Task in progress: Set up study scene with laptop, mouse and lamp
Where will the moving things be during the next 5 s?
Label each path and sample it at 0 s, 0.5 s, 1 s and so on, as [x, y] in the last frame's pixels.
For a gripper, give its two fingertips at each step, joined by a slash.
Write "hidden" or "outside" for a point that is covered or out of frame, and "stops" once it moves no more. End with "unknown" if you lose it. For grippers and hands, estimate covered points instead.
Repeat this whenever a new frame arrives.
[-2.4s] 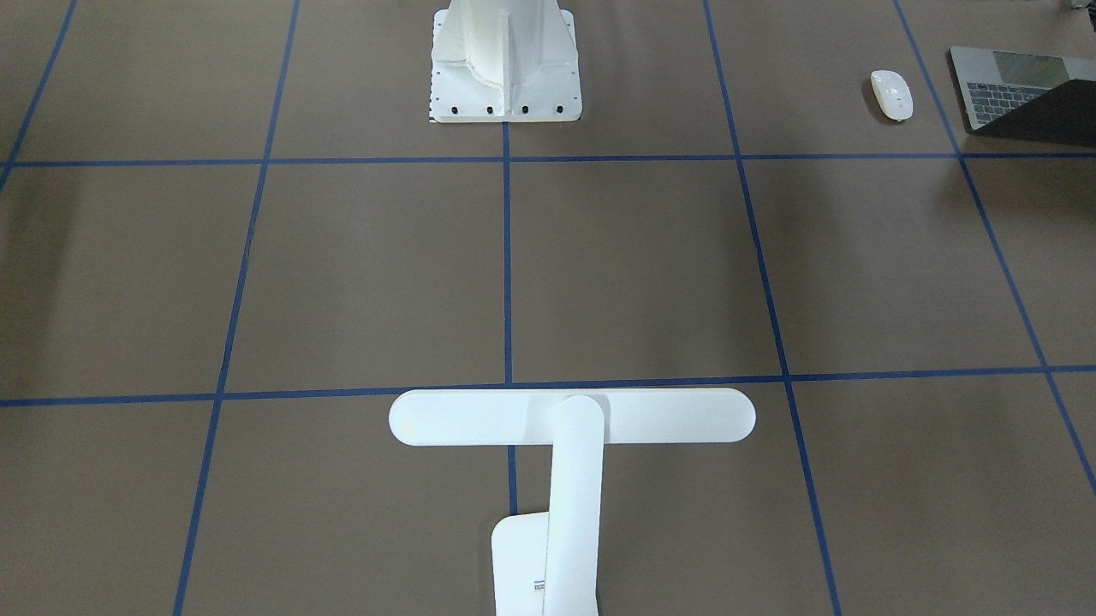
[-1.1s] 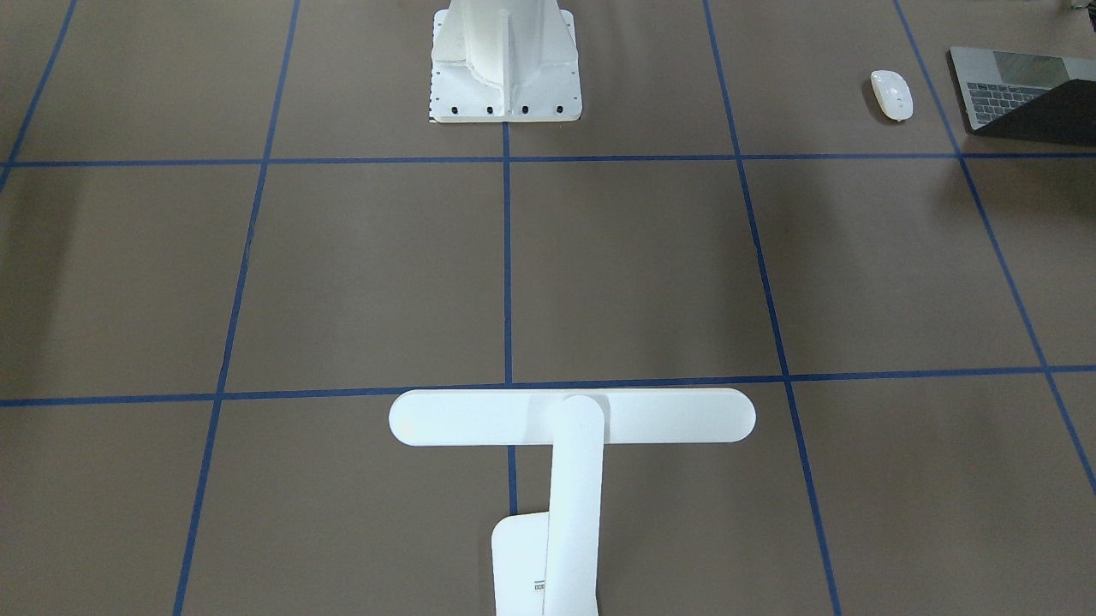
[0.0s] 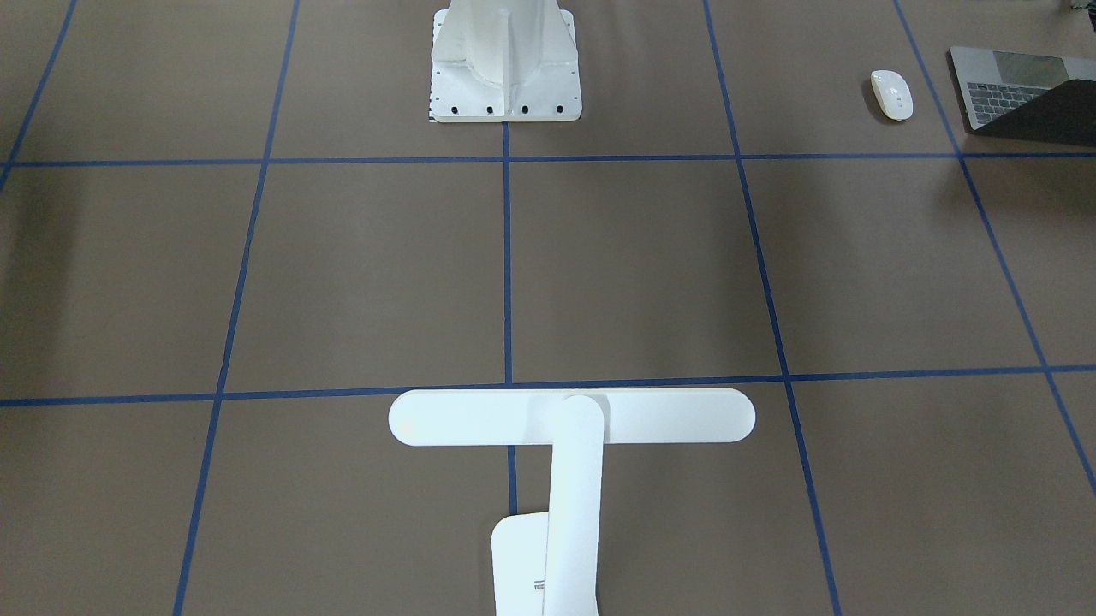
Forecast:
grey laptop: [1058, 99] [1058, 99] [1058, 99] [1058, 99] [1058, 99] [1058, 99] [1058, 99] [1058, 99] [1067, 102] [1076, 104] [1075, 119]

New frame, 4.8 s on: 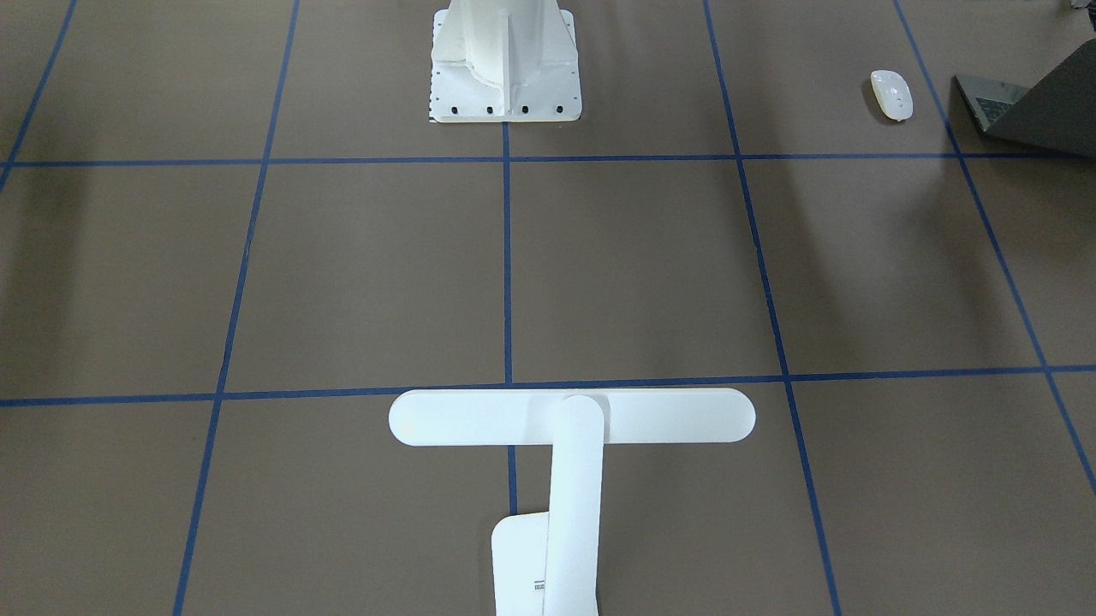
grey laptop: [1082, 106] [1061, 147] [1039, 188] [1013, 228] [881, 244] [771, 214] [715, 215] [693, 236] [678, 259] [666, 282] [654, 305]
robot's left gripper: outside outside outside outside [946, 215]/[947, 219] [796, 182]/[797, 186] [734, 180]/[734, 184] [712, 211]/[713, 216] [703, 254]/[703, 258] [694, 303]/[695, 307] [692, 331]/[693, 335]

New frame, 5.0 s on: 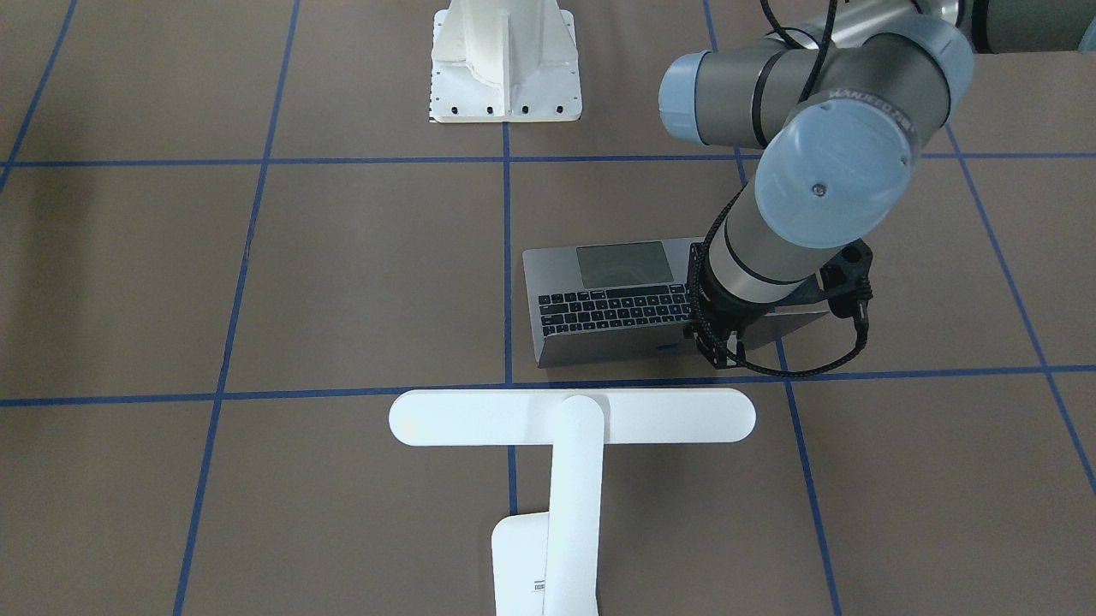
grey laptop: [654, 305] [648, 316] [641, 321] [635, 323] stops
robot's left gripper: [692, 330]/[693, 334] [686, 346]/[687, 350] [684, 356]/[685, 360] [683, 362]/[685, 375] [711, 325]/[724, 398] [813, 242]/[806, 308] [862, 224]/[821, 271] [876, 219]/[823, 255] [866, 216]/[811, 249] [850, 216]/[794, 247] [839, 216]/[783, 245]

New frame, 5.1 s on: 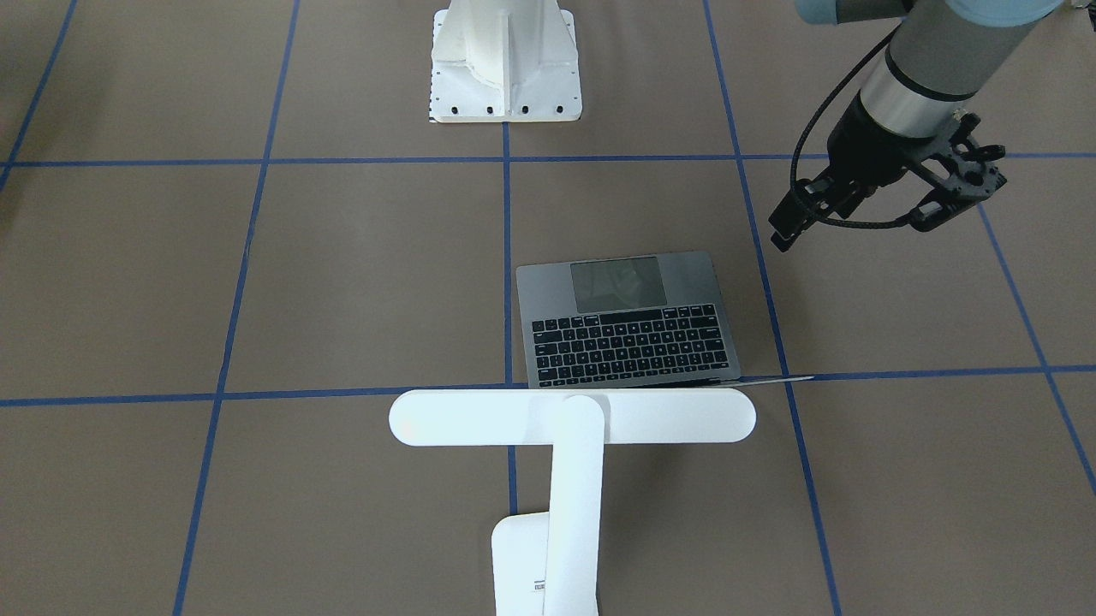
robot's left gripper: [837, 216]/[780, 245] [825, 214]/[768, 242] [817, 213]/[760, 240] [809, 211]/[752, 238] [799, 208]/[742, 236] stops

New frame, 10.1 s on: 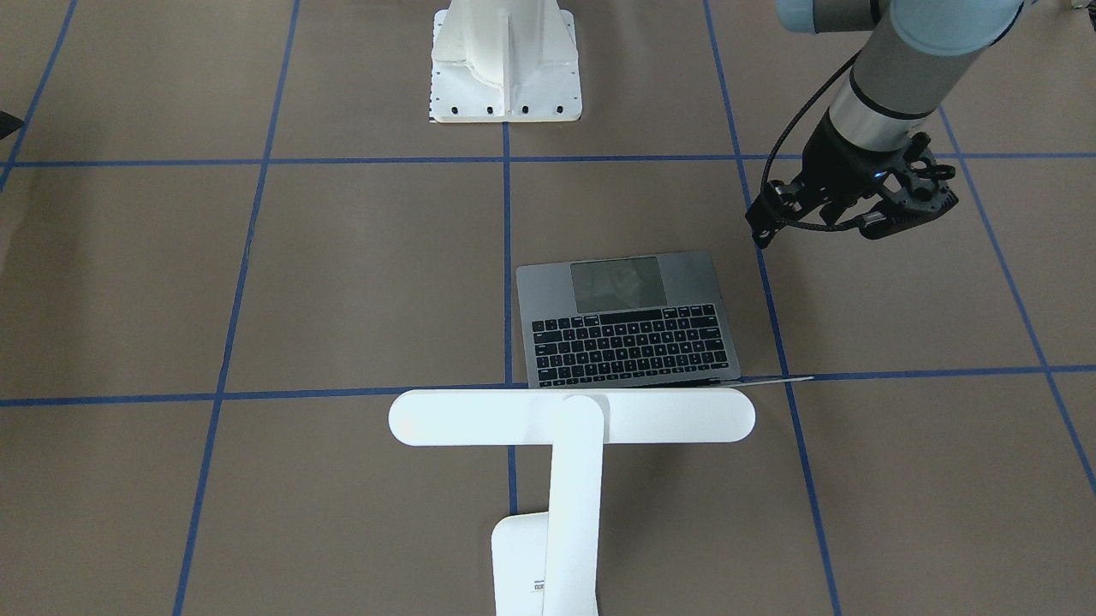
black mouse pad: [0, 128] [65, 167] [130, 206] [192, 237] [253, 262] [313, 287] [352, 300] [379, 306] [406, 313] [420, 311] [430, 310]
robot's left gripper: [825, 222]/[762, 243] [908, 230]/[840, 241] [955, 228]/[884, 237] [960, 229]/[890, 238] [963, 234]/[893, 243] [965, 241]/[895, 251] [966, 247]/[897, 257] [967, 257]/[898, 267] [967, 268]/[899, 277] stops
robot's right gripper: outside [10, 178]/[9, 178] [117, 204]/[116, 205] [198, 233]/[197, 233] [267, 266]/[267, 266] [330, 312]/[329, 312] [375, 327]/[374, 327] [402, 346]/[401, 346] [421, 345]/[420, 345] [439, 340]/[438, 340] [448, 341]/[448, 341]

